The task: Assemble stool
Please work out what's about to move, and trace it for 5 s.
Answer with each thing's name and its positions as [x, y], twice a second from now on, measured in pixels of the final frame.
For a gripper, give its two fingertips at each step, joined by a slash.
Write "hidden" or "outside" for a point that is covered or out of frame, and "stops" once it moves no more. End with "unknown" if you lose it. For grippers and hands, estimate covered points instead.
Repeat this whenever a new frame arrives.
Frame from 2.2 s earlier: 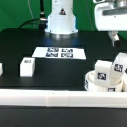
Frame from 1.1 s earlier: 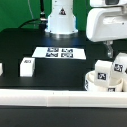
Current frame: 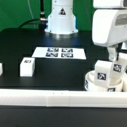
white stool leg: [103, 74] [102, 74] [102, 73] [101, 72] [100, 72] [100, 72] [99, 72] stops
white stool leg: [120, 67] [119, 67] [119, 68] [118, 68] [116, 67] [115, 67] [114, 67] [113, 67] stops
gripper: [114, 60]/[123, 56] [115, 59]/[123, 57] [114, 59]/[126, 58] [112, 58]/[126, 59] [113, 57]/[124, 59] [113, 57]/[120, 60] [117, 57]/[119, 60] [118, 49]/[126, 53] [116, 49]/outside [112, 50]/outside [112, 51]/outside

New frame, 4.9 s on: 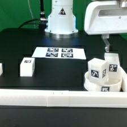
round white stool seat: [103, 82] [103, 82] [103, 82] [103, 82] [102, 81] [101, 81] [99, 80] [100, 80] [103, 80] [102, 81] [102, 80]
white stool leg: [98, 72] [98, 72] [98, 72] [98, 72] [96, 71] [94, 70] [91, 69] [92, 69] [96, 69] [96, 70] [94, 69]
white stool leg: [113, 66] [113, 66] [113, 66] [113, 66] [113, 66] [113, 66] [113, 66] [115, 66] [117, 67] stops
gripper: [112, 51]/outside [115, 52]/outside [116, 56]/[124, 51] [114, 62]/[120, 56] [113, 63]/[118, 58] [112, 62]/[119, 59] [109, 60]/[122, 61] [109, 60]/[123, 61] [114, 59]/[124, 62] [115, 59]/[122, 63] [118, 60]/[118, 63]

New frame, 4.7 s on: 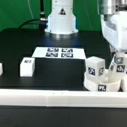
white stool leg: [95, 70] [93, 69] [92, 68] stops
gripper: [115, 59]/[118, 63] [119, 60]/[118, 63] [115, 47]/[121, 51] [112, 46]/[120, 51] [99, 42]/[113, 46] [74, 40]/[93, 43] [61, 43]/[85, 44] [47, 48]/[71, 47] [15, 58]/[39, 59] [12, 60]/[34, 64] [15, 61]/[37, 62]

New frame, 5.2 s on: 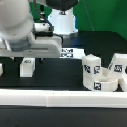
white stool leg: [28, 67] [28, 67] [28, 67] [28, 67] [35, 56] [42, 50] [48, 49] [61, 48] [66, 50] [79, 47] [92, 45]
gripper: [18, 60]/[39, 61] [18, 61]/[39, 61] [14, 67]/[36, 68] [19, 68]/[30, 69] [34, 47]/[46, 49] [32, 50]/[43, 52] [43, 42]/[54, 44] [52, 41]/[64, 42] [60, 39]/[73, 40] [81, 34]/[93, 34] [89, 32]/[102, 33]

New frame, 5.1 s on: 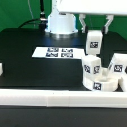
white stool leg: [94, 44] [99, 46] [103, 48] [102, 49] [99, 51] [99, 53] [100, 54] [101, 56] [99, 58] [98, 58] [97, 59]
gripper: [87, 33]/[100, 33] [97, 35]/[110, 36] [98, 37]/[110, 37] [95, 39]/[107, 39] [94, 40]/[106, 40] [94, 43]/[106, 43] [94, 43]/[106, 43] [96, 45]/[108, 46] [94, 48]/[105, 48] [91, 47]/[106, 48] [86, 36]/[108, 37]

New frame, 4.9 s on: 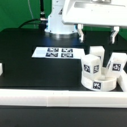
round white stool seat: [99, 79] [99, 79] [99, 79] [99, 79] [99, 79] [99, 79] [99, 79] [100, 79] [102, 79] stops
white stool leg: [91, 68] [91, 68] [91, 68] [91, 68] [91, 68] [91, 68] [91, 68] [92, 67] [90, 66] [90, 66] [89, 64]
white stool leg: [116, 66] [116, 66] [116, 66] [116, 66] [116, 66] [116, 66] [115, 65] [117, 66] [116, 68] [116, 68] [115, 69]
white stool leg: [97, 59] [97, 59] [97, 59] [97, 59] [97, 59] [97, 59] [97, 59] [97, 59] [102, 58] [101, 58] [103, 58]
gripper: [85, 40]/[108, 41] [86, 38]/[108, 39] [85, 41]/[107, 42] [89, 44]/[111, 43] [89, 44]/[111, 43] [85, 50]/[108, 50] [90, 51]/[102, 50] [91, 50]/[103, 51] [98, 49]/[108, 52] [100, 49]/[106, 52] [108, 50]/[106, 52]

